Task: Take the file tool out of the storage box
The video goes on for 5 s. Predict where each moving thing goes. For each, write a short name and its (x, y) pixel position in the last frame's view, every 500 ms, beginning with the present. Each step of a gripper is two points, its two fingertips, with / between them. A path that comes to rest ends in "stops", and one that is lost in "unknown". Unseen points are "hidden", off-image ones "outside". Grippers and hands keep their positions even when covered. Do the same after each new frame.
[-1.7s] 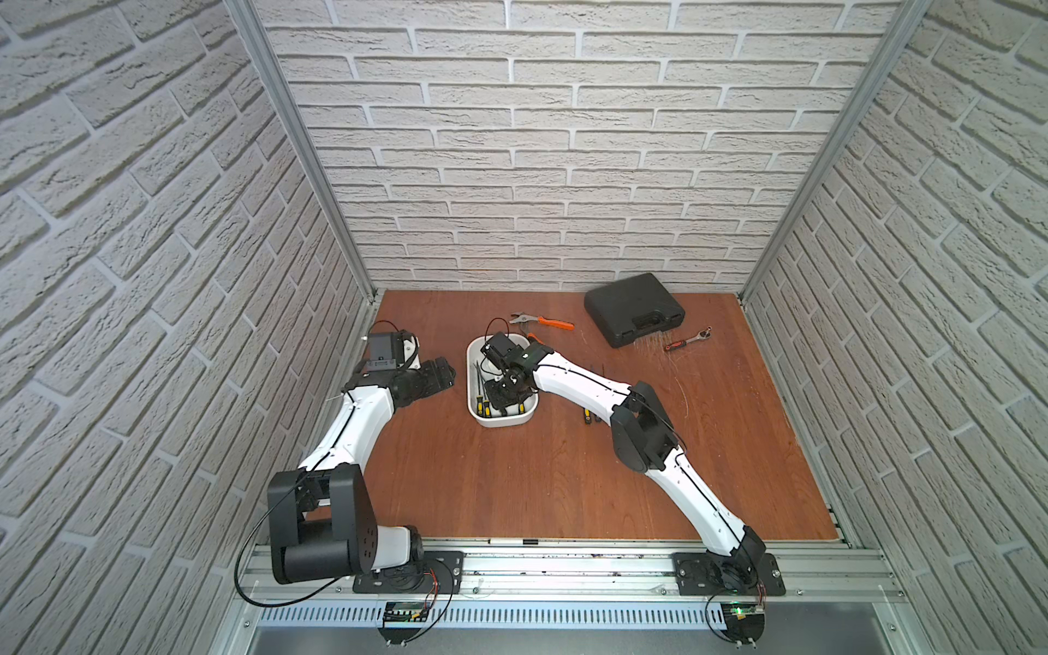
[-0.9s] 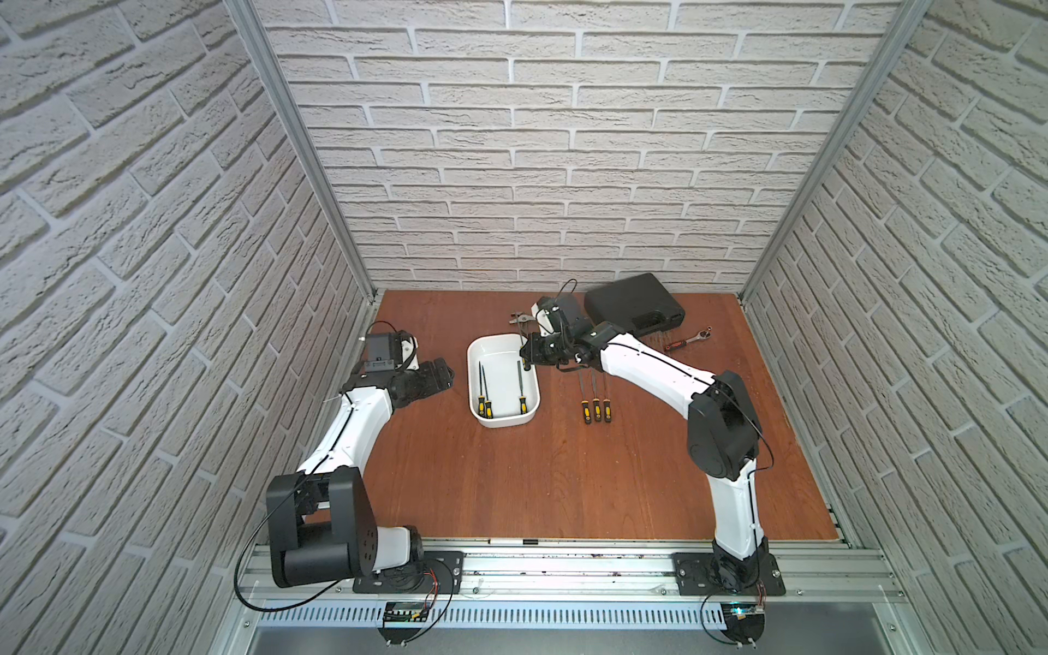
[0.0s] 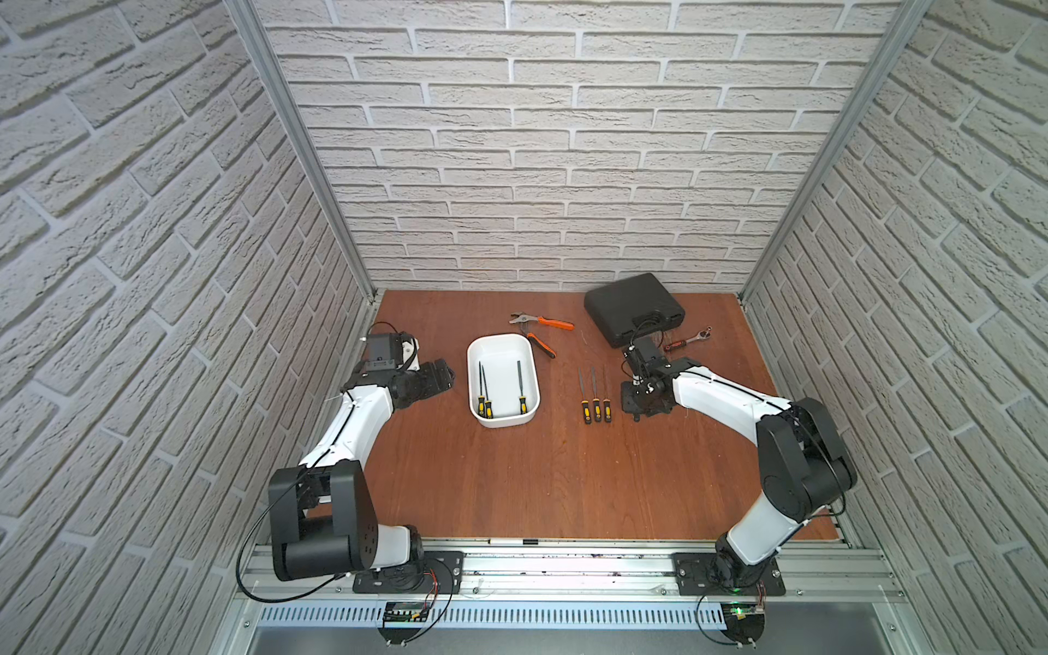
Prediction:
robot's right gripper: (631, 405)/(636, 406) (622, 407)/(633, 406) (619, 400)/(633, 400) (642, 408)/(642, 408) (629, 409)/(629, 409) (618, 404)/(624, 404) (615, 397)/(628, 398) (613, 402)/(620, 402) (613, 402)/(619, 402) (607, 370)/(620, 369) (511, 376)/(527, 369)

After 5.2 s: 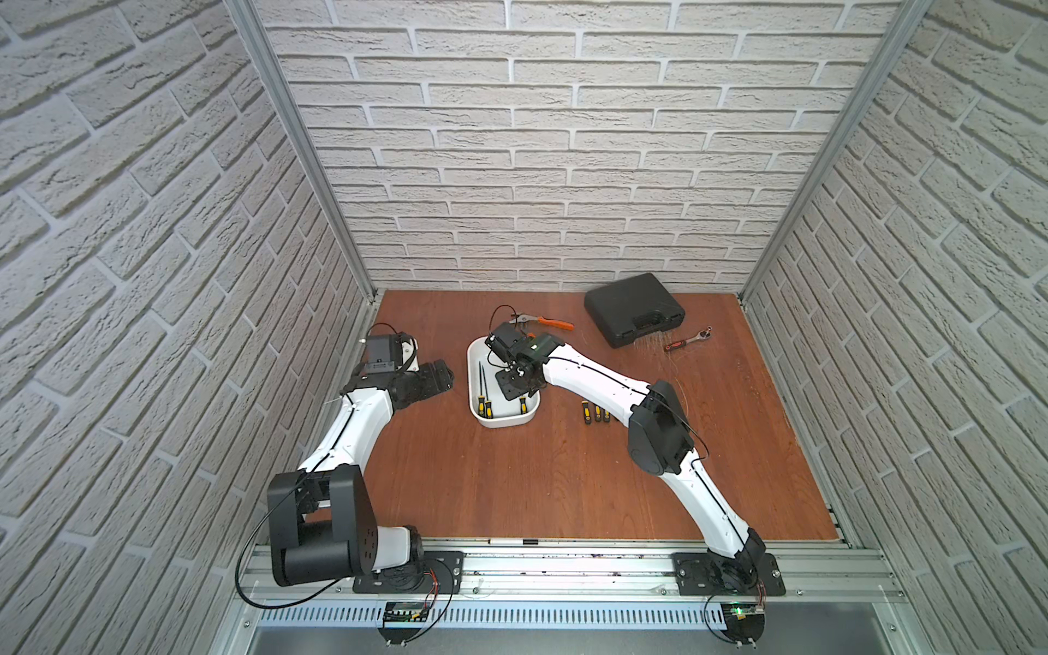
flat file with yellow-black handle: (521, 386) (521, 386) hidden hidden hidden hidden (635, 396) (634, 396) stops
robot's right gripper: (507, 390)/(522, 383) (510, 404)/(525, 398) (513, 414)/(526, 409) (512, 408)/(518, 406) (518, 383)/(523, 382) (611, 386)/(616, 386) (636, 411)/(642, 412) (633, 412)/(638, 413) (630, 410)/(635, 411) (626, 405)/(639, 406) (551, 365)/(564, 362)

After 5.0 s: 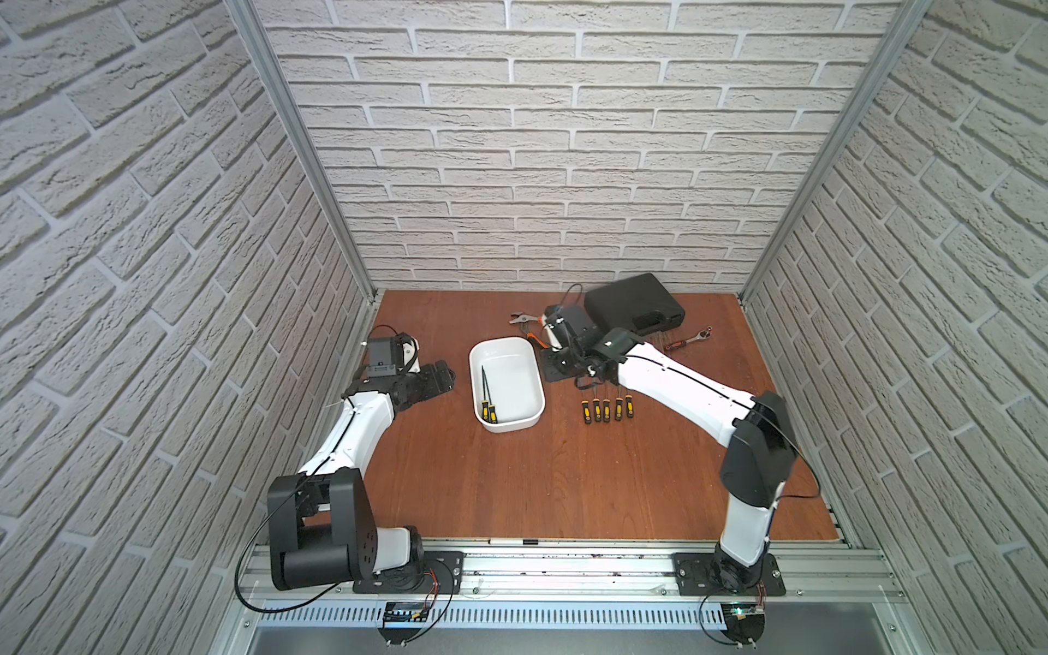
file with yellow-black handle: (490, 396) (490, 398) (490, 400) (486, 398) hidden hidden hidden (639, 393) stops
robot's right gripper: (542, 366)/(554, 363) (493, 417)/(506, 412) (489, 422)/(501, 416) (498, 415)/(503, 413) (514, 386)/(519, 385) (593, 373)/(599, 373) (644, 404)/(650, 404) (637, 406)/(643, 406) (635, 403)/(644, 403) (573, 352)/(587, 348) (488, 408)/(499, 402)

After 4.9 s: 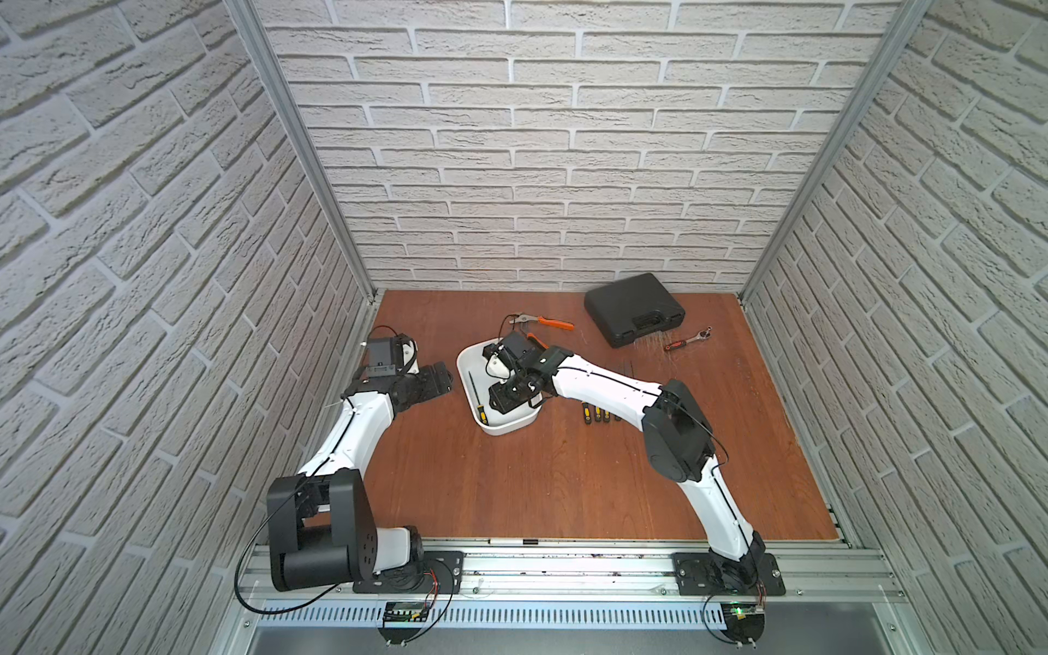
file with yellow-black handle: (478, 398) (479, 399) (482, 397) hidden hidden hidden (650, 390) stops
robot's left gripper: (420, 391)/(452, 378) (421, 391)/(453, 378) (422, 391)/(454, 378) (422, 391)/(454, 378) (421, 390)/(453, 377) (421, 390)/(453, 377) (422, 390)/(453, 376) (421, 390)/(452, 376) (421, 390)/(452, 376) (418, 390)/(452, 376) (395, 364)/(433, 354)
robot's right gripper: (492, 405)/(504, 398) (479, 418)/(491, 412) (485, 419)/(493, 414) (499, 408)/(504, 405) (514, 373)/(520, 371) (626, 394)/(632, 394) (651, 397)/(657, 397) (646, 400)/(652, 399) (647, 404)/(652, 404) (645, 397)/(663, 397) (665, 343)/(701, 344)

